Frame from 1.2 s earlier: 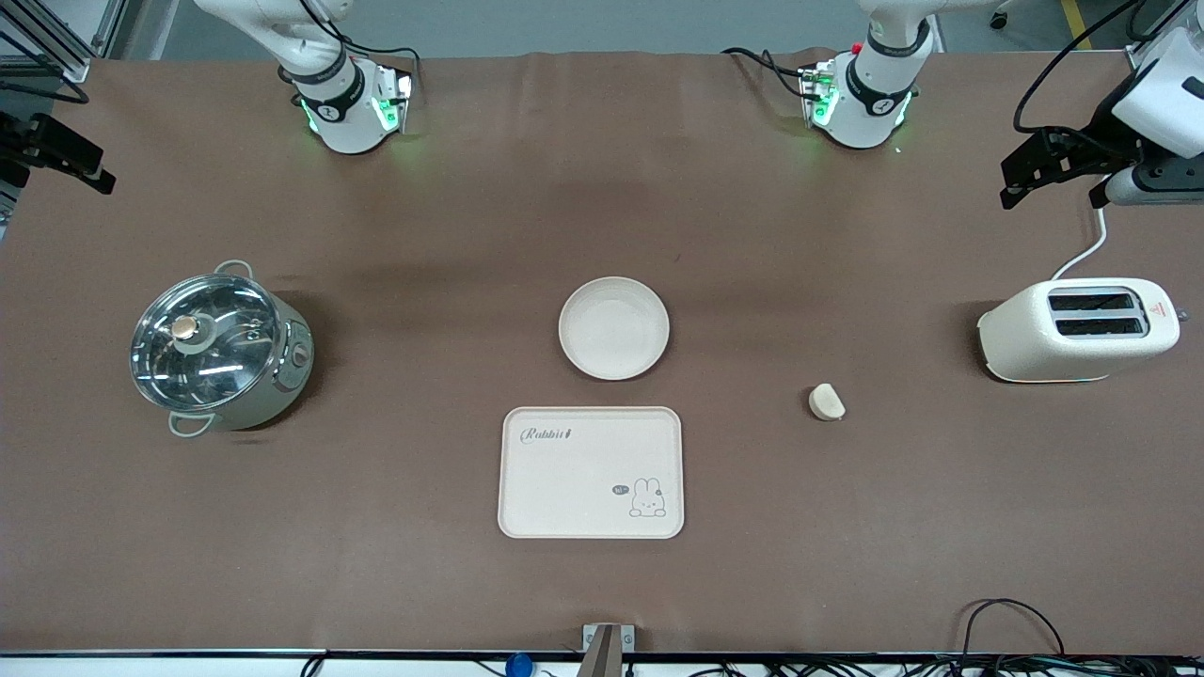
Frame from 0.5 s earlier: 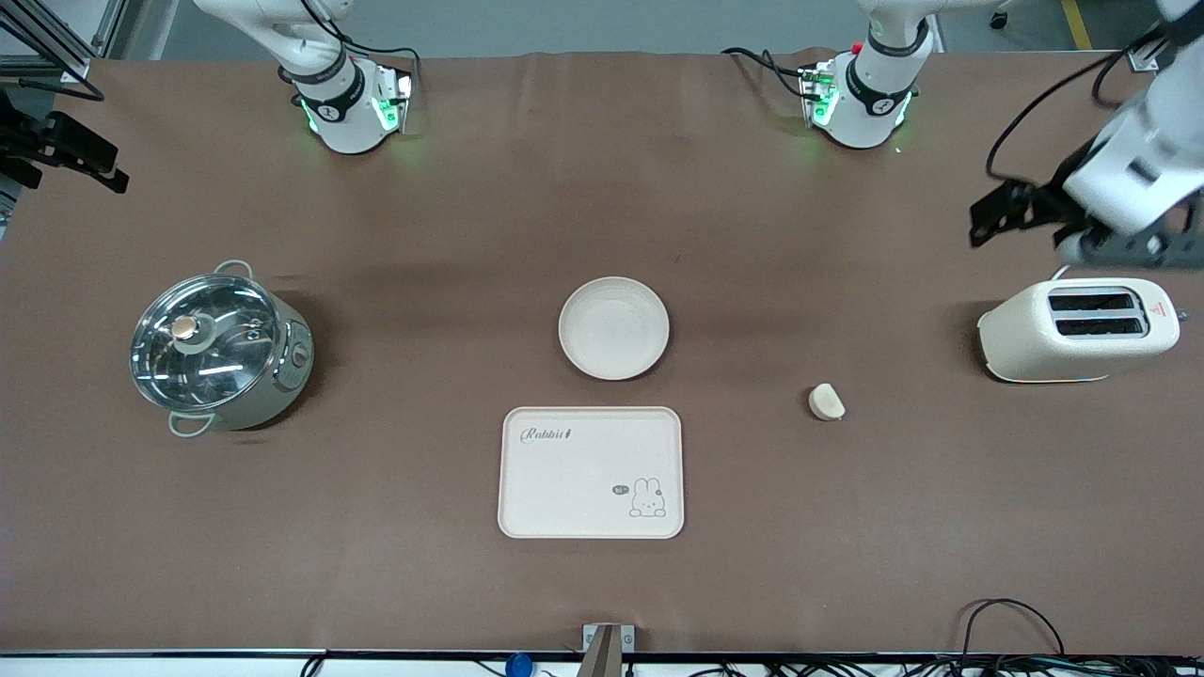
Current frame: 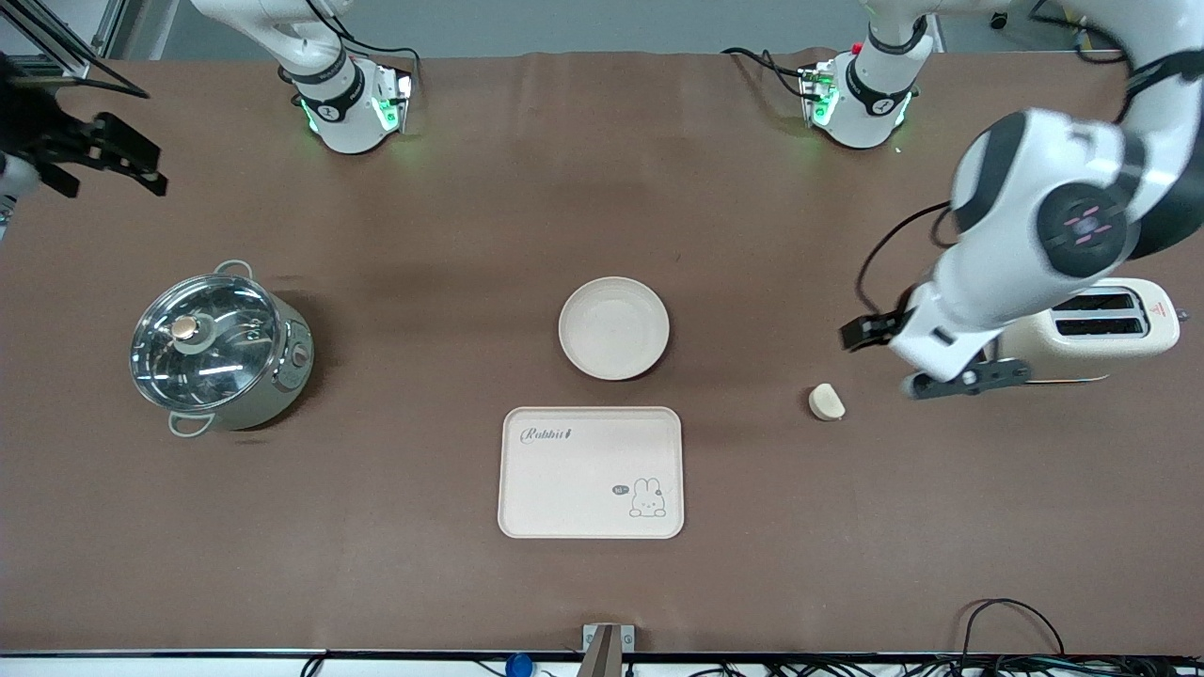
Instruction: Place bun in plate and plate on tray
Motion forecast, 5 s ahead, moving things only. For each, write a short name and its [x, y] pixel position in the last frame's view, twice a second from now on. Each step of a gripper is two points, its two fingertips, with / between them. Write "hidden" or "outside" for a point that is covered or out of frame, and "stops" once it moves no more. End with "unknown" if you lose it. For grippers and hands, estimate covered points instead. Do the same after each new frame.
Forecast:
small white bun: [826, 401] hidden hidden [826, 401] hidden hidden hidden hidden hidden [634, 450] [620, 462]
round cream plate: [613, 327] [613, 327] [613, 327] [613, 327] [613, 327] [613, 327] [613, 327] [613, 362] [613, 403] [609, 440] [594, 457]
robot's left gripper: [853, 345]/[918, 335] [785, 408]/[831, 383] [814, 422]/[854, 396] [811, 417]/[836, 399] [789, 398]/[801, 388] [686, 349]/[698, 337] [626, 331]/[641, 316] [622, 345]/[655, 311] [729, 366]/[777, 333] [884, 353]/[951, 329] [965, 342]/[1043, 326]
robot's right gripper: [80, 191]/[161, 189] [243, 315]/[303, 313] [388, 360]/[443, 362] [473, 334]/[522, 336] [532, 317]/[578, 319] [540, 328]/[579, 331] [546, 330]/[576, 332] [563, 331]/[570, 331] [580, 354]/[583, 355] [549, 425]/[551, 426] [546, 432]/[548, 433]

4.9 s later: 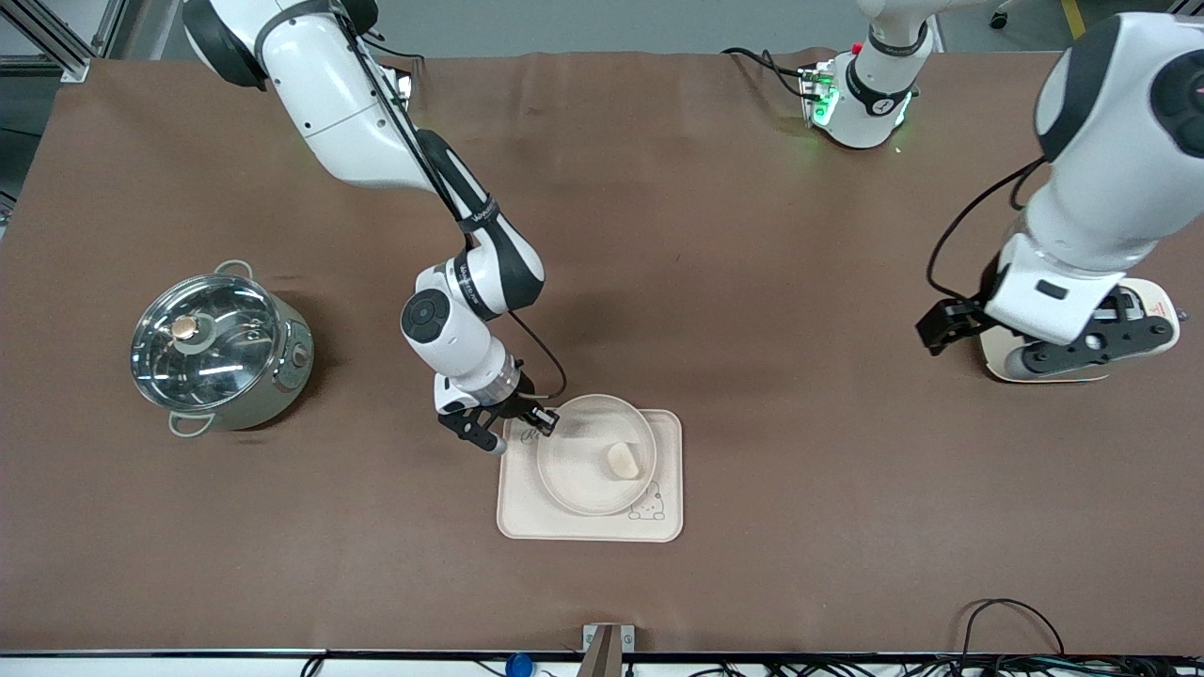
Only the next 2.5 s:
robot's left gripper: [937, 348]/[1011, 330] [1004, 290]/[1091, 279] [1022, 227]/[1106, 223] [1003, 208]/[1084, 206] stops
robot's right gripper: [547, 431]/[549, 432] [539, 439]/[541, 440] [532, 442]/[543, 447] [508, 418]/[548, 433] [281, 272]/[341, 281] [89, 206]/[165, 210]

